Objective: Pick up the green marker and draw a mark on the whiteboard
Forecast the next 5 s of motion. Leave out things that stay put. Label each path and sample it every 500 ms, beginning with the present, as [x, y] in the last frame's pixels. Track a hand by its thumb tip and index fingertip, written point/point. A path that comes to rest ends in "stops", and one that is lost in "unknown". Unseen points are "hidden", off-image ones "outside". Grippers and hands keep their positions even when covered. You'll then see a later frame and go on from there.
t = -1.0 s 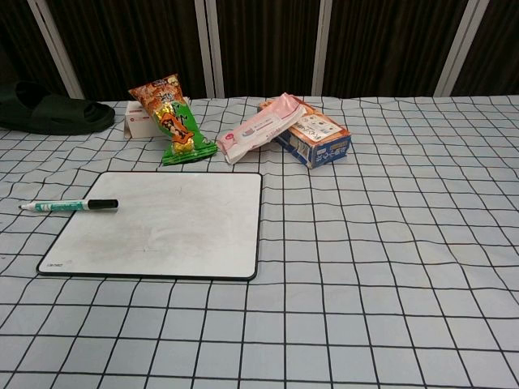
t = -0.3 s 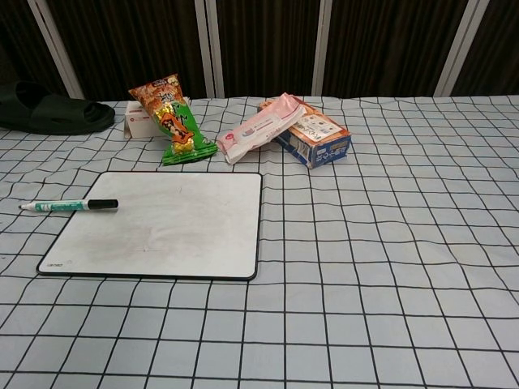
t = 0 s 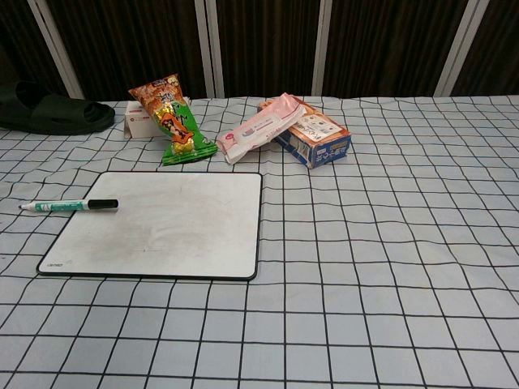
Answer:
green marker with black cap: [70, 205] [70, 205] [70, 205] [71, 204] [82, 194] [131, 143] [179, 143] [203, 159] [201, 168] [183, 166] [167, 141]
robot hand with orange thumb: outside [36, 199]/[49, 175] [59, 210]/[70, 189] [75, 212]/[82, 197] [85, 201]/[89, 188] [135, 149]/[134, 134] [182, 149]/[179, 131] [207, 166]/[202, 149] [205, 174]/[199, 157] [187, 172]/[183, 157] [171, 148]/[166, 132]

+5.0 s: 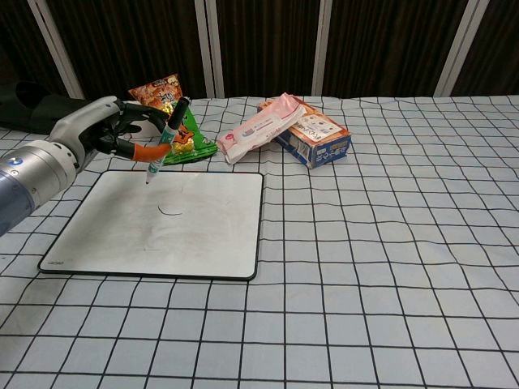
green marker with black cap: [166, 140] [181, 155] [184, 163] [183, 167] [185, 169] [184, 171] [178, 174] [163, 156] [104, 179] [65, 203] [63, 224]
robot hand with orange thumb: [170, 147]/[165, 131] [185, 161]/[180, 145] [189, 168]/[183, 153] [188, 172]/[182, 157] [189, 174]/[183, 159] [188, 175]/[183, 161] [183, 179]/[178, 164] [166, 164]/[161, 146] [106, 186]/[108, 169] [68, 211]/[70, 194] [54, 224]/[62, 203]

